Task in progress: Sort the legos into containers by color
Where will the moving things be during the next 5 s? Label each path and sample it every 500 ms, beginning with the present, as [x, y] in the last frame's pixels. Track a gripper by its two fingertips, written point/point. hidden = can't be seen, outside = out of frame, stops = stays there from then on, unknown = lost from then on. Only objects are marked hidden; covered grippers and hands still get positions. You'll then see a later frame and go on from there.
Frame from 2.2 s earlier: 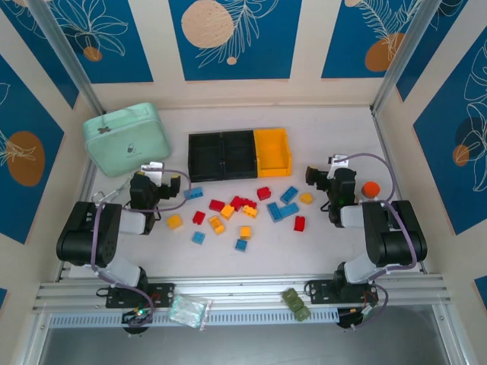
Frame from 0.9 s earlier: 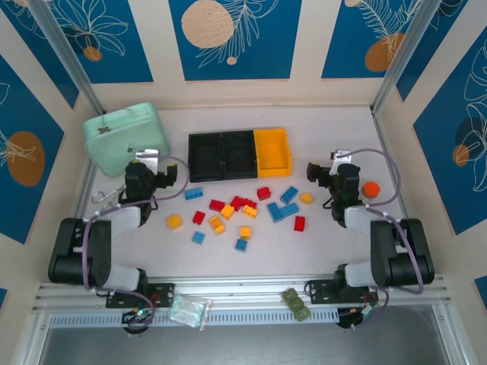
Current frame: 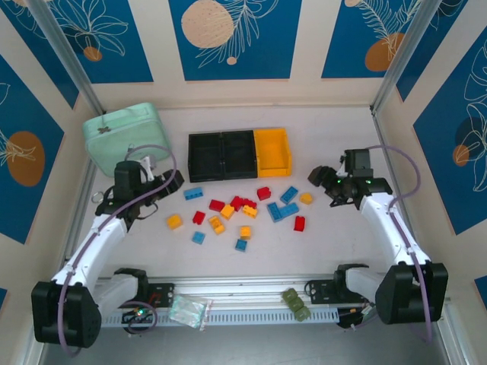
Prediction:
red lego brick: [300, 224] [300, 224] [299, 224] [287, 192] [275, 162] [271, 156] [268, 157] hidden hidden [268, 157] [268, 157]
robot's left gripper: [168, 184]/[182, 176] [201, 222]/[215, 219] [208, 226]/[222, 225] [210, 221]/[224, 220] [203, 220]/[218, 217] [199, 224]/[214, 221] [195, 225]/[211, 222] [188, 225]/[205, 222] [167, 225]/[188, 220] [166, 225]/[182, 220] [172, 216]/[182, 214]
robot's right gripper: [313, 179]/[328, 191] [295, 215]/[312, 221] [297, 224]/[304, 225] [287, 192]/[294, 194] [271, 156]/[278, 157] [269, 156]/[277, 157] [268, 152]/[281, 153] [269, 176]/[282, 178] [264, 210]/[277, 210] [258, 213]/[271, 214] [258, 213]/[271, 214]

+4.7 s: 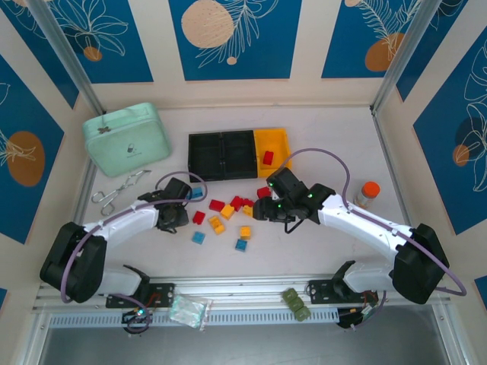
robot's left gripper: [170, 221]/[179, 219] [177, 205]/[187, 203] [199, 182]/[209, 181] [228, 156]/[237, 156] [236, 154]/[245, 155] [235, 158]/[246, 159] [234, 156]/[248, 157] [238, 154]/[252, 156] [218, 199]/[232, 200] [205, 218]/[220, 218] [203, 221]/[217, 219]
robot's right gripper: [258, 213]/[271, 214] [258, 212]/[272, 213] [261, 210]/[274, 211] [269, 215]/[282, 217] [273, 216]/[286, 219] [276, 215]/[289, 218] [278, 216]/[292, 219] [286, 213]/[300, 217] [283, 210]/[297, 214] [269, 203]/[284, 204] [265, 206]/[279, 205]

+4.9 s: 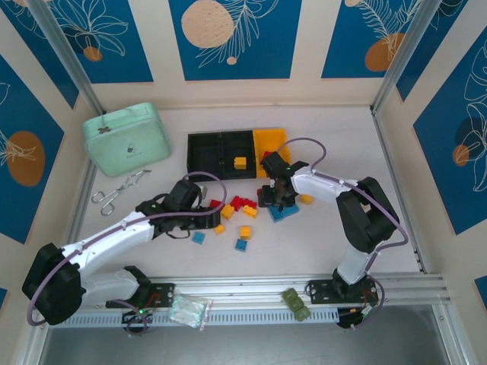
long blue lego brick: [275, 212] [272, 213] [254, 200] [231, 183] [208, 166] stops
yellow lego brick: [245, 232] [245, 232] [245, 232] [245, 232] [245, 232] [245, 232] [245, 232] [245, 232] [245, 232] [244, 227] [240, 202]
robot's left gripper: [204, 220]/[218, 219] [202, 221]/[216, 219] [198, 218]/[212, 216] [178, 216]/[191, 211] [173, 225]/[187, 219] [174, 229]/[188, 223] [177, 229]/[191, 222] [184, 223]/[197, 217] [191, 231]/[204, 226] stops
robot's right gripper: [266, 204]/[280, 204] [266, 206]/[274, 205] [259, 188]/[267, 187] [218, 158]/[225, 158] [200, 153]/[206, 154] [198, 149]/[210, 151] [203, 148]/[216, 148] [237, 173]/[252, 172] [240, 214]/[257, 213] [241, 230]/[252, 229] [238, 204]/[245, 204]

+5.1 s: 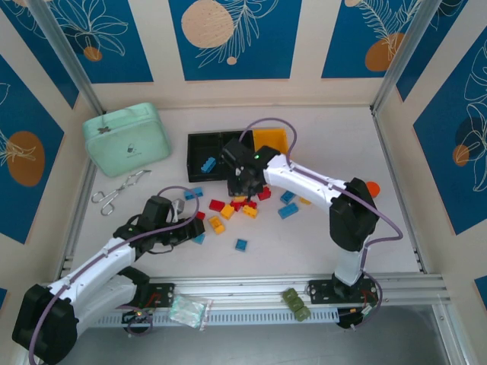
yellow lego brick: [239, 197] [236, 160] [231, 154] [232, 159] [233, 167] [233, 167] [233, 167] [233, 167] [233, 167] hidden hidden
robot's left gripper: [192, 234]/[204, 229] [193, 230]/[205, 224] [192, 229]/[204, 224] [192, 229]/[204, 224] [189, 231]/[201, 225] [187, 222]/[201, 219] [189, 220]/[205, 220] [192, 217]/[201, 218] [195, 212]/[202, 212] [225, 189]/[231, 190] [257, 168]/[264, 169]
robot's right gripper: [237, 192]/[244, 192] [234, 156]/[240, 156] [229, 151]/[235, 151] [229, 154]/[239, 155] [231, 153]/[242, 154] [245, 188]/[257, 188] [255, 211]/[268, 211] [257, 215]/[269, 216] [255, 215]/[267, 216] [276, 213]/[288, 217] [291, 221]/[303, 227]

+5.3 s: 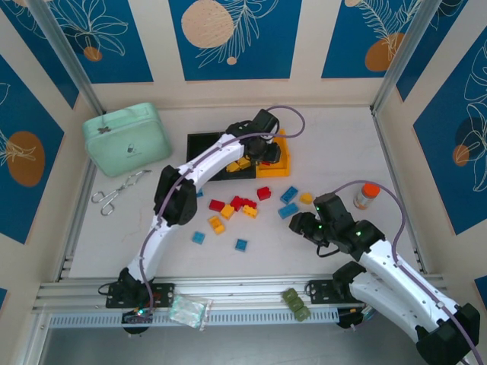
long blue lego brick: [288, 211] [288, 211] [288, 211] [288, 211] [289, 211] [290, 212] [291, 213] [279, 200] [245, 179] [213, 168] [201, 165]
robot's left gripper: [270, 158]/[276, 159] [274, 159]/[281, 160] [271, 158]/[283, 160] [251, 176]/[263, 178] [221, 211]/[234, 213] [218, 215]/[231, 217] [217, 216]/[230, 217] [205, 218]/[219, 217] [177, 229]/[191, 224] [173, 235]/[186, 229] [173, 238]/[186, 232]
robot's right gripper: [294, 224]/[305, 230] [296, 227]/[307, 233] [296, 227]/[307, 234] [292, 218]/[308, 227] [282, 207]/[301, 218] [280, 205]/[295, 215] [288, 212]/[294, 216] [282, 201]/[289, 204] [236, 173]/[243, 175] [203, 161]/[210, 162] [197, 162]/[203, 164]

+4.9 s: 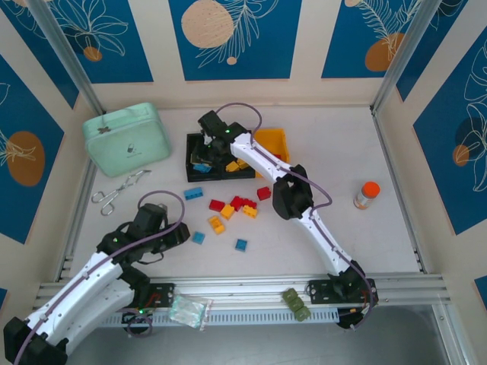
robot's left gripper: [173, 238]/[186, 232] [173, 238]/[186, 232] [178, 237]/[192, 231] [196, 228]/[208, 224] [213, 221]/[226, 220] [214, 221]/[228, 221] [214, 222]/[228, 221] [204, 230]/[218, 228] [180, 239]/[195, 234] [177, 240]/[192, 235] [176, 241]/[191, 236]
robot's right gripper: [197, 162]/[203, 164] [194, 159]/[204, 161] [200, 160]/[211, 162] [241, 176]/[256, 178] [277, 191]/[293, 197] [281, 194]/[296, 201] [284, 198]/[291, 201] [274, 191]/[281, 193] [237, 174]/[245, 175] [208, 163]/[215, 164] [200, 163]/[207, 164]

